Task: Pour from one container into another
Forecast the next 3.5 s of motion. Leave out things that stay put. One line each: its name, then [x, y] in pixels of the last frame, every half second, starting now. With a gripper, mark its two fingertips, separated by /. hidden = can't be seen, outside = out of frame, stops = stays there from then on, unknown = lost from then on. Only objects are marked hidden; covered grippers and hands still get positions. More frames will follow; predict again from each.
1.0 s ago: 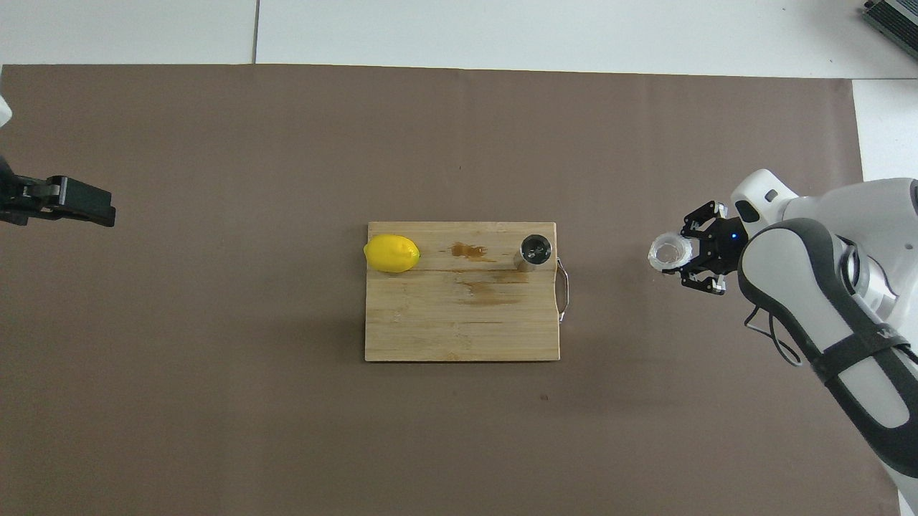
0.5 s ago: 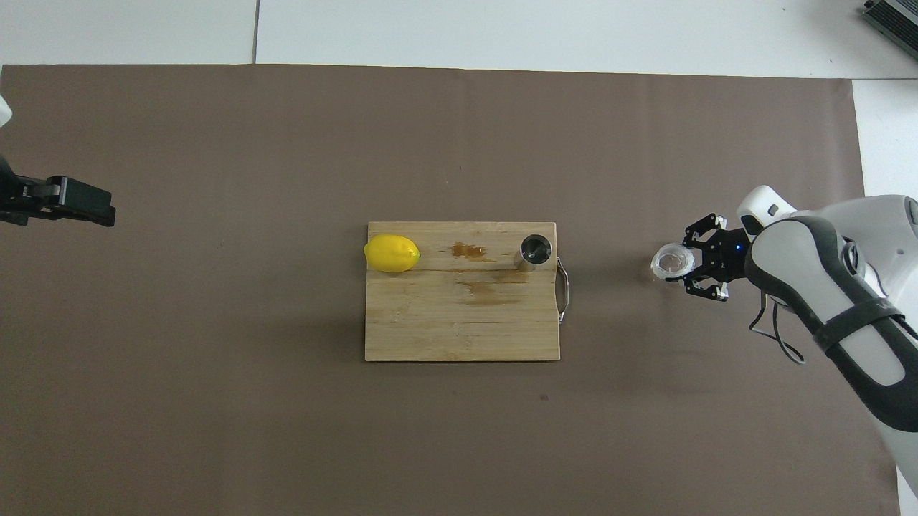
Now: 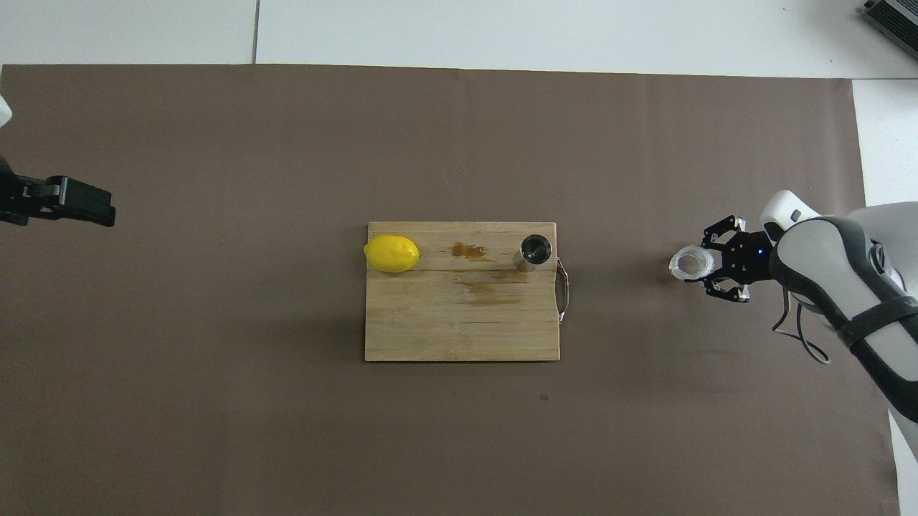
robot's right gripper: [686, 252]/[687, 277] [703, 245]/[704, 289] [731, 221]/[725, 273] [776, 197]/[749, 250] [809, 177]/[746, 198] [832, 229]/[763, 220] [870, 255]/[793, 247] [871, 253]/[793, 245]

